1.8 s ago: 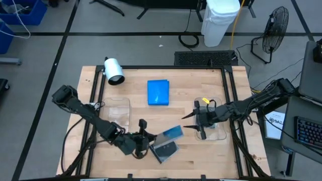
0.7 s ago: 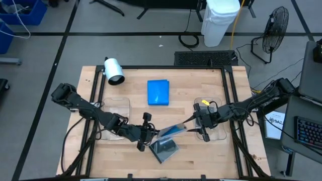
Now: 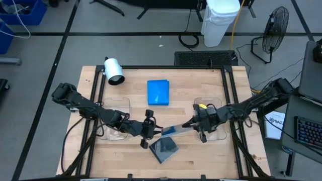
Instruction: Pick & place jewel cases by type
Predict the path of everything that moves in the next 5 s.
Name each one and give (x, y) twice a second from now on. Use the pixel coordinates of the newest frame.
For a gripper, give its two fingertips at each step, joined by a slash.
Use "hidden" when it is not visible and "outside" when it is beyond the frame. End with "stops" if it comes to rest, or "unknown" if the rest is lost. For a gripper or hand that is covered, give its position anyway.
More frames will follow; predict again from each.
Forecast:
clear jewel case with dark insert: (177, 130) (190, 120) (197, 117) (206, 120) (214, 119) (210, 114) (209, 113) (212, 110) stops
clear plastic bin: (210, 119) (214, 119) (217, 119) (218, 119) (217, 118) (214, 113) (213, 113) (216, 111) stops
robot's left gripper: (163, 128)/(163, 131) (156, 124)/(156, 128) (155, 122)/(155, 126) (153, 121)/(153, 126) (153, 121)/(153, 126) (153, 121)/(153, 126) (153, 121)/(153, 126) (153, 121)/(153, 126) (153, 121)/(153, 126) (153, 122)/(153, 127) (152, 131)/(152, 136)
robot's right gripper: (183, 126)/(183, 126) (200, 115)/(200, 115) (205, 120)/(205, 120) (220, 111)/(220, 111) (223, 116)/(223, 116) (220, 114)/(220, 114) (220, 110)/(220, 110) (224, 110)/(224, 110) (220, 117)/(221, 114) (219, 124)/(222, 117) (214, 130)/(216, 123)

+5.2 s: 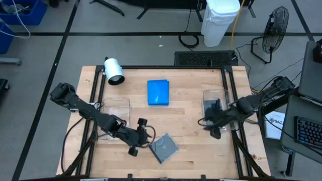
gray jewel case: (164, 148) (164, 148) (164, 148) (164, 148) (167, 145) (170, 137) (171, 134) (169, 134) (166, 135) stops
robot's left gripper: (152, 138)/(151, 143) (150, 150)/(148, 154) (150, 159)/(149, 163) (150, 165)/(149, 169) (158, 154)/(158, 158) (157, 140)/(158, 144) (157, 136)/(158, 140) (157, 136)/(158, 140) (160, 135)/(161, 139) stops
robot's right gripper: (204, 129)/(204, 121) (191, 141)/(187, 133) (180, 148)/(177, 143) (175, 146)/(175, 146) (176, 137)/(176, 137) (180, 132)/(180, 132) (179, 132)/(179, 132) (178, 133)/(178, 133) (171, 135)/(171, 135) stops

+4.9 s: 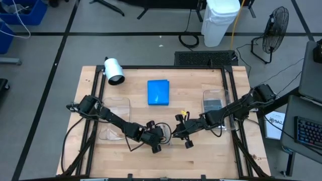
gray jewel case: (164, 135) (164, 135) (164, 135) (164, 135) (163, 135) (162, 135) (166, 133) (180, 134) (183, 134) (184, 134) (186, 135)
robot's right gripper: (171, 137)/(170, 135) (172, 137)/(170, 131) (175, 138)/(172, 133) (175, 145)/(172, 141) (169, 140)/(167, 139) (169, 142)/(166, 141) (169, 139)/(167, 137) (171, 135)/(169, 133) (179, 143)/(178, 137) (190, 145)/(190, 139) (199, 138)/(200, 134)

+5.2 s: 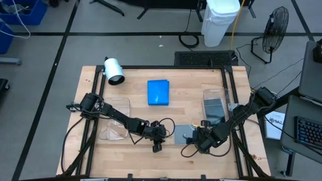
clear jewel case with dark insert: (214, 110) (214, 107) (212, 110) (211, 113) (211, 113) (210, 112) (207, 111) (203, 113) (199, 115) (197, 116) (197, 116)
gray jewel case: (186, 135) (182, 135) (182, 136) (181, 136) (183, 136) (183, 136) (182, 136) (179, 138) (177, 139) stops
clear plastic bin: (217, 109) (215, 106) (215, 109) (215, 112) (215, 112) (214, 111) (209, 110) (206, 112) (202, 114) stops
robot's right gripper: (198, 140)/(198, 135) (194, 140)/(194, 136) (192, 142)/(192, 138) (190, 141)/(189, 139) (194, 138)/(194, 138) (196, 137)/(196, 137) (190, 140)/(190, 140) (187, 142)/(187, 142) (185, 145)/(185, 145) (182, 145)/(182, 145) (176, 142)/(176, 142)

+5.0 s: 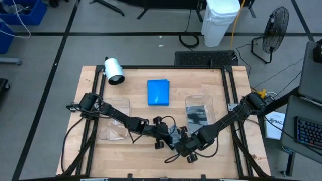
gray jewel case: (175, 139) (172, 133) (161, 130) (161, 131) (161, 131) (164, 130) (164, 127) (164, 123) (165, 121) (165, 121) (168, 117)
robot's left gripper: (168, 135)/(168, 138) (169, 134)/(169, 136) (160, 131)/(160, 133) (147, 133)/(147, 136) (150, 129)/(148, 138) (157, 132)/(155, 141) (161, 130)/(160, 135) (164, 131)/(164, 131) (162, 128)/(162, 128) (160, 128)/(158, 132) (162, 120)/(160, 128)
robot's right gripper: (176, 142)/(176, 142) (173, 136)/(173, 136) (174, 135)/(174, 135) (174, 139)/(174, 139) (176, 134)/(176, 134) (174, 134)/(174, 131) (175, 136)/(174, 132) stops

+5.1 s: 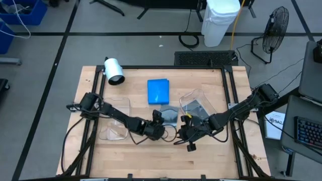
gray jewel case: (169, 116) (170, 116) (168, 122) (165, 128) (165, 128) (163, 127) (163, 127) (163, 127) (163, 127) (162, 127) (162, 125)
robot's left gripper: (162, 119)/(160, 126) (161, 125)/(161, 125) (159, 135)/(159, 135) (158, 132)/(158, 132) (144, 122)/(144, 122) (149, 125)/(149, 125) (151, 125)/(151, 126) stops
robot's right gripper: (176, 137)/(175, 134) (176, 137)/(175, 134) (176, 137)/(175, 134) (176, 137)/(175, 135) (176, 135)/(175, 132) (172, 130)/(171, 126) (170, 129)/(169, 125) (173, 132)/(173, 128) (171, 131)/(171, 128) (168, 130)/(168, 129) (168, 123)/(168, 122)

